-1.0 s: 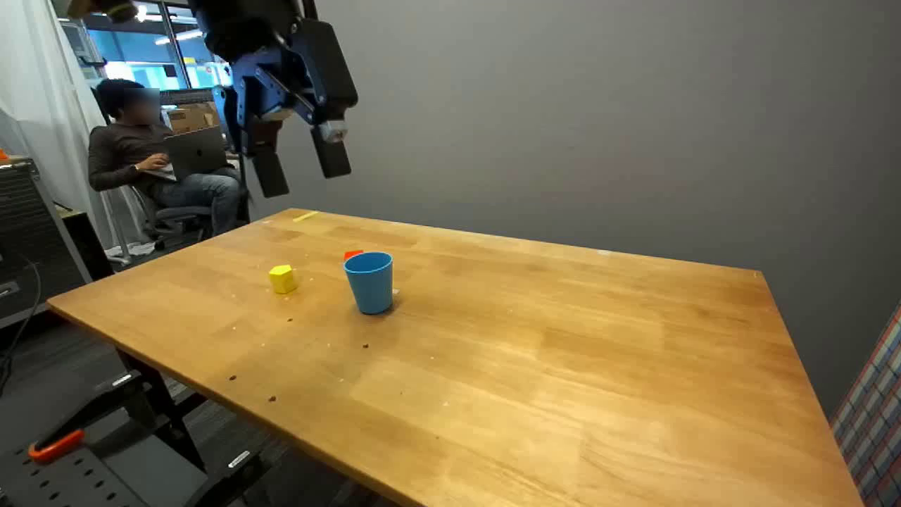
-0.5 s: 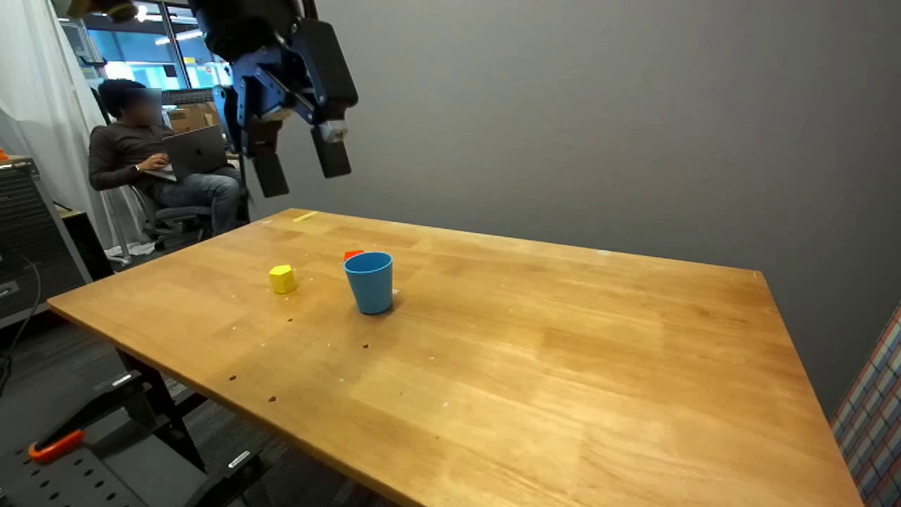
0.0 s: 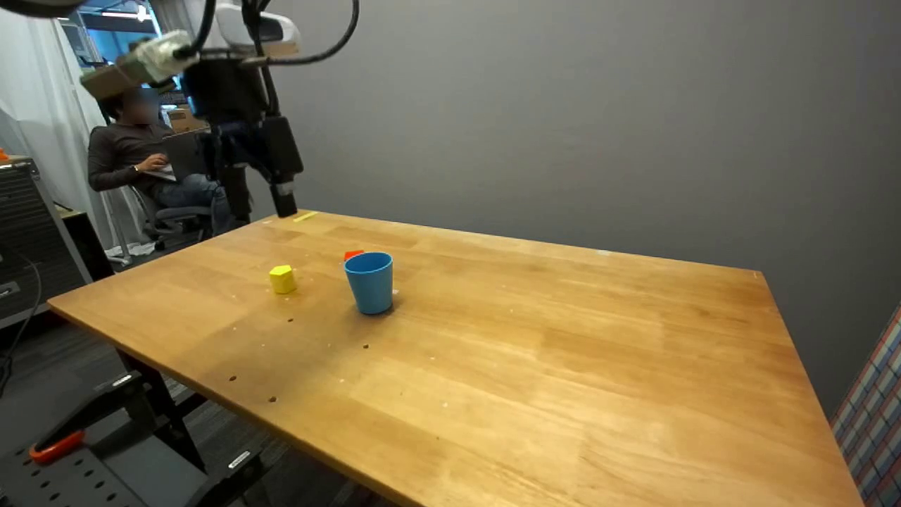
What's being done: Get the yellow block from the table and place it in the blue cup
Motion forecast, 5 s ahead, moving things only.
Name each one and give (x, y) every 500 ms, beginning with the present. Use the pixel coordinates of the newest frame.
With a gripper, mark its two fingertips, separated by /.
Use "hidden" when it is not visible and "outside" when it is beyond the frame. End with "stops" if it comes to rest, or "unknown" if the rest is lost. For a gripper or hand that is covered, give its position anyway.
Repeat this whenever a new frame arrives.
yellow block: (283, 279) (283, 279) (283, 279) (283, 279) (283, 279) (283, 275) (326, 234) (357, 219) (355, 242) hidden hidden
gripper: (290, 213)/(247, 213) (269, 245)/(227, 245) (277, 250)/(235, 253) (299, 260)/(257, 262) (296, 284)/(263, 285) (292, 282)/(272, 282) (339, 242)/(319, 244) (372, 223)/(354, 226) (365, 243)/(346, 245) (365, 238)/(327, 242) (333, 231)/(290, 237)

